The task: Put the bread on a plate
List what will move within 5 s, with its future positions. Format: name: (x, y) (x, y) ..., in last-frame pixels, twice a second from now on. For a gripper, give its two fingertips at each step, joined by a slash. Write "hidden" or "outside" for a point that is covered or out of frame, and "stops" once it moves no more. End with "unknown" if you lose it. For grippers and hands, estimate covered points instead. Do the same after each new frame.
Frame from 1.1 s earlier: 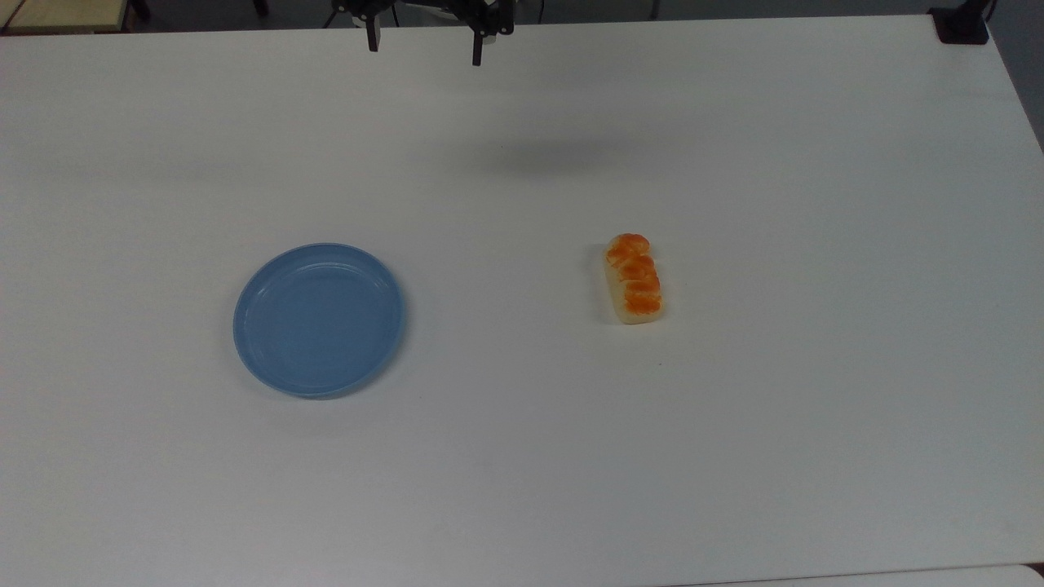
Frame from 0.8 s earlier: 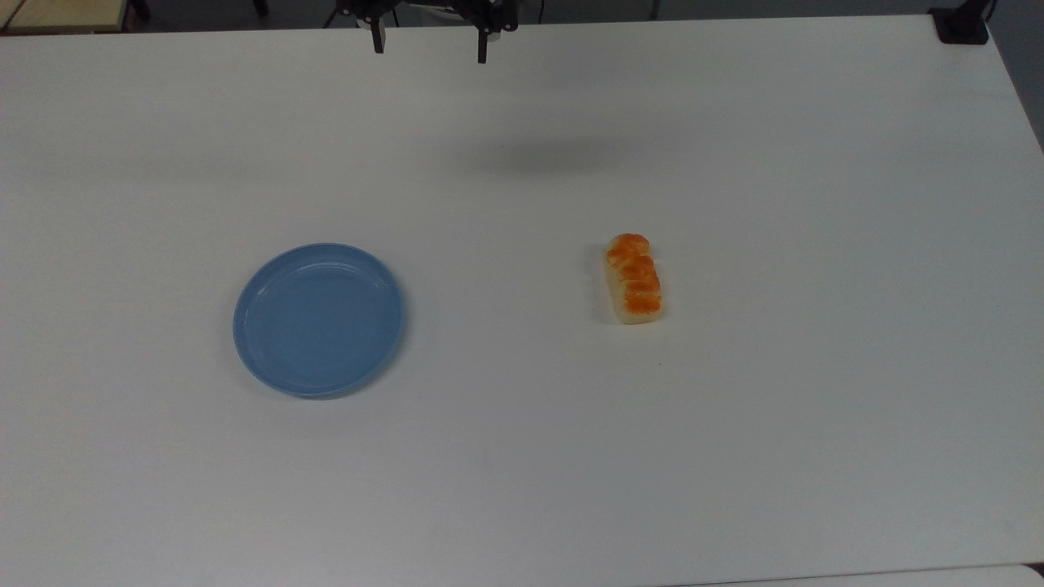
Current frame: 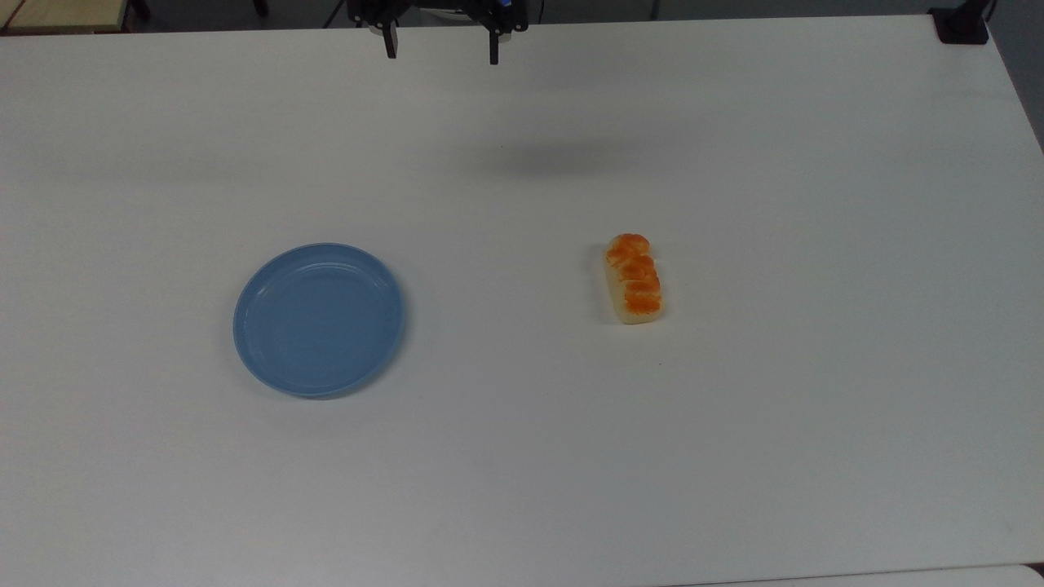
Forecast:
golden bread loaf: (635, 279) (635, 279) (635, 279) (635, 279) (632, 282) (588, 291) (366, 289) (344, 297) (333, 302) stops
gripper: (398, 51)/(491, 58) (434, 90)/(525, 92) (551, 215)/(629, 208) (607, 259)/(677, 251) (601, 283)/(662, 277) (589, 298)/(615, 296) (345, 298)/(375, 295) (329, 305)/(364, 300) (282, 292)/(358, 283) (382, 193)/(468, 188) (405, 56)/(500, 60)

